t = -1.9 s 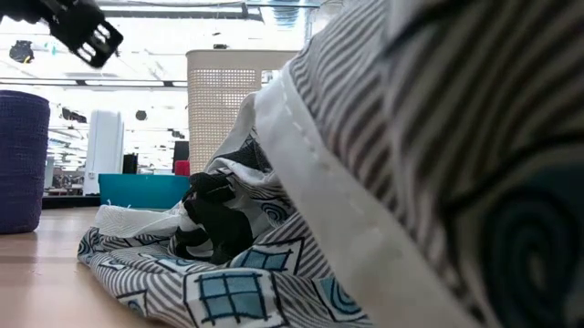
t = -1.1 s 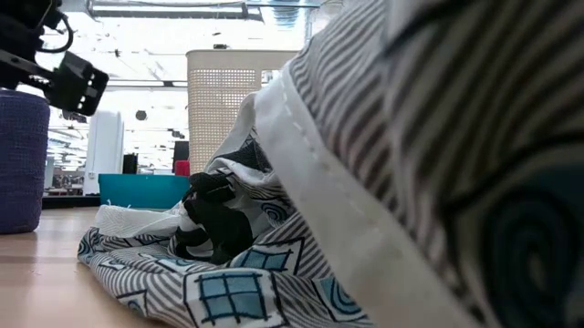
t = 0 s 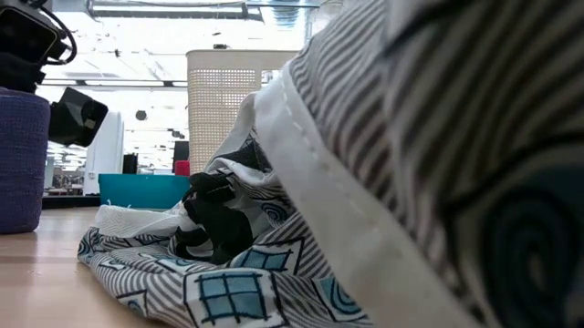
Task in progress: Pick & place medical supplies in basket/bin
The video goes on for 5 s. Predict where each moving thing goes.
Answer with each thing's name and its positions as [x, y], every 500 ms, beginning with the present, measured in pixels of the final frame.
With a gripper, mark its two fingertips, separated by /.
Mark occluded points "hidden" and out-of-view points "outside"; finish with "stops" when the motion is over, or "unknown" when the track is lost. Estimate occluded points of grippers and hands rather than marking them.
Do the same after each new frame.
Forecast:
purple bandage roll: [11, 161] [22, 148] [61, 100] [101, 51] [151, 12] [195, 12] [183, 69] [167, 112] [155, 145] [159, 164] [156, 169]
robot's left gripper: [72, 128]/outside [55, 131]/outside [59, 116]/[5, 97] [86, 70]/[44, 47] outside outside [178, 48]/[190, 47] [160, 100]/[171, 101] [150, 130]/[162, 130] [155, 151]/[167, 151] [151, 156]/[163, 155]
robot's right gripper: outside/[429, 7] outside/[429, 7] outside/[429, 7] outside/[428, 6] outside/[428, 0] outside outside outside outside outside outside

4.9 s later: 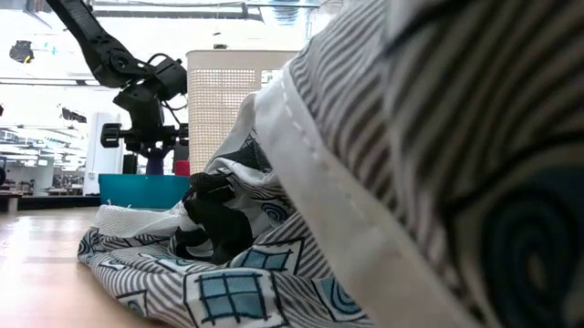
purple bandage roll: [155, 169] [160, 171] [164, 174] [166, 177] [168, 180] stops
robot's left gripper: [150, 155]/[162, 155] [155, 156]/[167, 156] [159, 161]/[170, 161] [163, 163]/[175, 163] [165, 162]/[181, 161] [166, 155]/[181, 155] [176, 128]/[191, 125] [193, 61]/[199, 48] outside outside outside
robot's right gripper: outside outside outside/[428, 0] outside/[429, 1] outside/[429, 2] outside/[430, 4] outside/[430, 4] outside/[429, 4] outside/[431, 0] outside outside

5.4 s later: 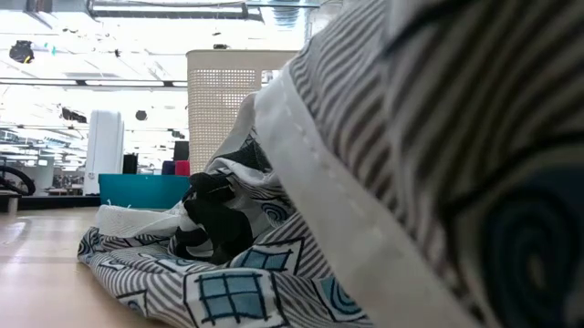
green bandage roll: hidden hidden hidden hidden hidden hidden hidden hidden hidden [146, 105] [114, 97]
robot's left gripper: outside [255, 149]/[288, 95] [254, 186]/[294, 142] [238, 199]/[277, 166] [242, 204]/[277, 177] [238, 208]/[269, 187] [235, 218]/[265, 198] [242, 210]/[258, 199] [246, 175]/[254, 167] [133, 94]/[138, 90] [117, 89]/[121, 88]

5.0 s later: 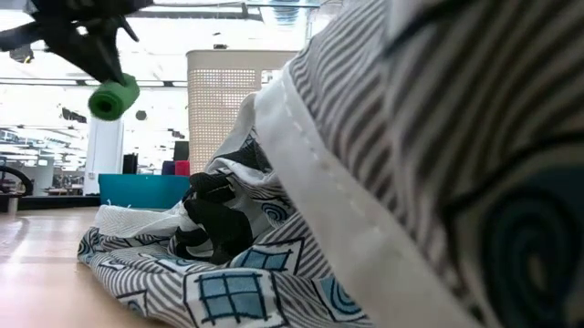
green bandage roll: [114, 97] [127, 97] [160, 92] [155, 104] [137, 132] [136, 149] [134, 165] [136, 174] [141, 180] [145, 183] [151, 183]
robot's left gripper: [117, 89]/[121, 88] [117, 89]/[121, 87] [150, 85]/[153, 83] [151, 93]/[154, 93] [134, 120]/[137, 121] [129, 136]/[133, 136] [133, 149]/[136, 149] [135, 159]/[138, 159] [142, 164]/[145, 164] [146, 168]/[149, 169] [149, 170]/[158, 171]

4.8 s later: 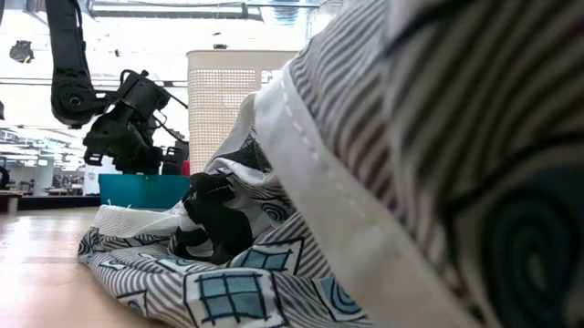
green bandage roll: [148, 184] [155, 182] stops
robot's left gripper: [148, 169]/[152, 170] [148, 169]/[163, 170] [144, 153]/[161, 154] [149, 111]/[165, 108] outside outside outside outside outside outside [268, 100]/[257, 63]

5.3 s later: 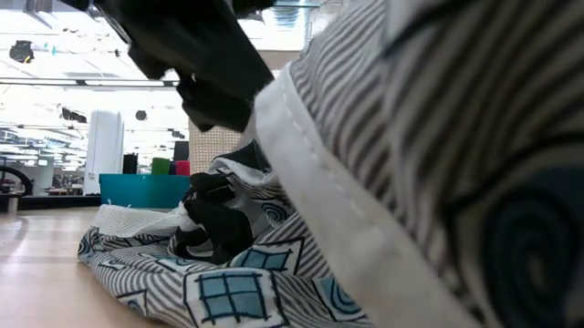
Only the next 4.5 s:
striped patterned hospital gown: [388, 191] [389, 192] [350, 183] [311, 173] [290, 166] [285, 169] [279, 174] stops
robot's left gripper: [284, 135]/[279, 101] [278, 132]/[275, 109] outside outside outside outside outside outside outside outside

